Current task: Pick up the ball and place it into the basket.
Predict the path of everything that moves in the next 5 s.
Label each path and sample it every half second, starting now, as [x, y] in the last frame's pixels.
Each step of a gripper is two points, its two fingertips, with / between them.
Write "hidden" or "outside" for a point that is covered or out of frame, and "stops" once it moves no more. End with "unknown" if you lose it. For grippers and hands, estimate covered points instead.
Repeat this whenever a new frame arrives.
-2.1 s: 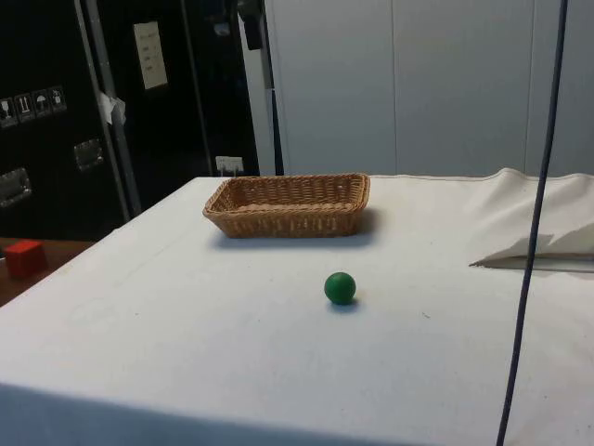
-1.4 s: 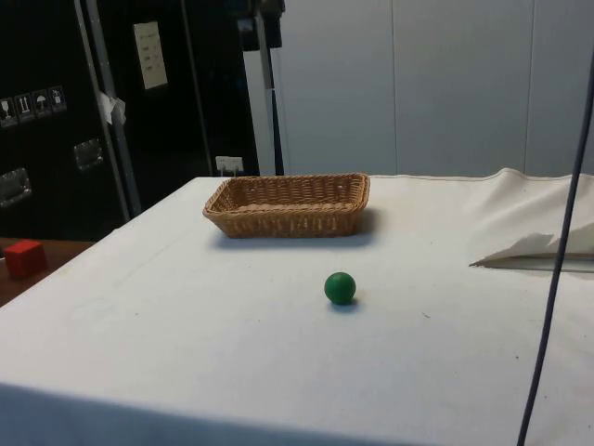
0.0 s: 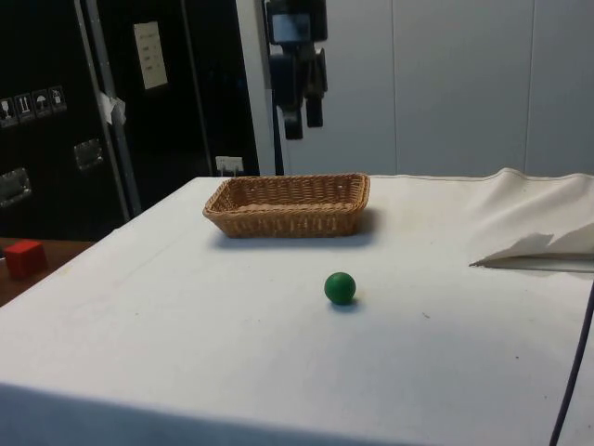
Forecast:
green ball: [340, 288] [340, 288] [340, 288] [340, 288] [340, 288] [340, 288] [340, 288] [340, 288] [335, 278] [318, 253] [295, 226]
black robot gripper: [294, 137]/[315, 125] [312, 171]/[331, 156] [325, 208]/[342, 189] [332, 240]/[349, 217] [331, 262]/[350, 236] [329, 283]/[351, 255] [328, 297]/[351, 268] [330, 298]/[348, 274] [327, 289]/[340, 271] [310, 263]/[323, 246] [287, 235]/[300, 220]

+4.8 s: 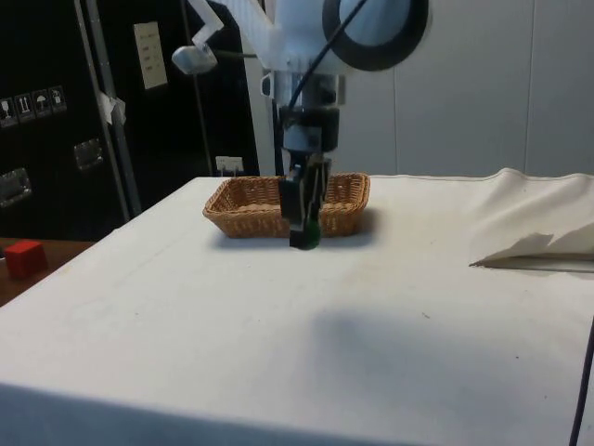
green ball: [305, 234] [279, 212] [249, 189] [234, 180] [241, 178] [248, 175] [256, 174] [272, 175] [284, 184] [289, 196] [293, 198]
black robot gripper: [297, 244]/[310, 229] [270, 221]/[284, 207] [241, 197]/[256, 185] [225, 186]/[242, 176] [233, 184]/[248, 175] [240, 182]/[254, 173] [249, 180]/[262, 172] [264, 181]/[277, 173] [278, 192]/[289, 183] [283, 204]/[294, 195] [279, 206]/[296, 190]

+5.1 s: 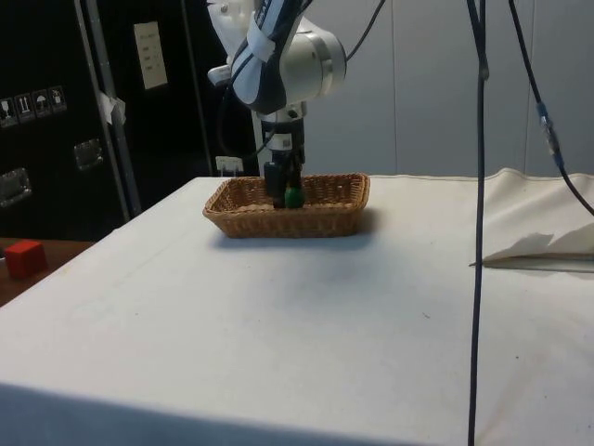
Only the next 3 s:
black robot gripper: [278, 206]/[296, 189] [273, 194]/[291, 177] [260, 173]/[279, 155] [248, 160]/[269, 140] [234, 153]/[256, 134] [218, 136]/[242, 118] [211, 114]/[237, 99]

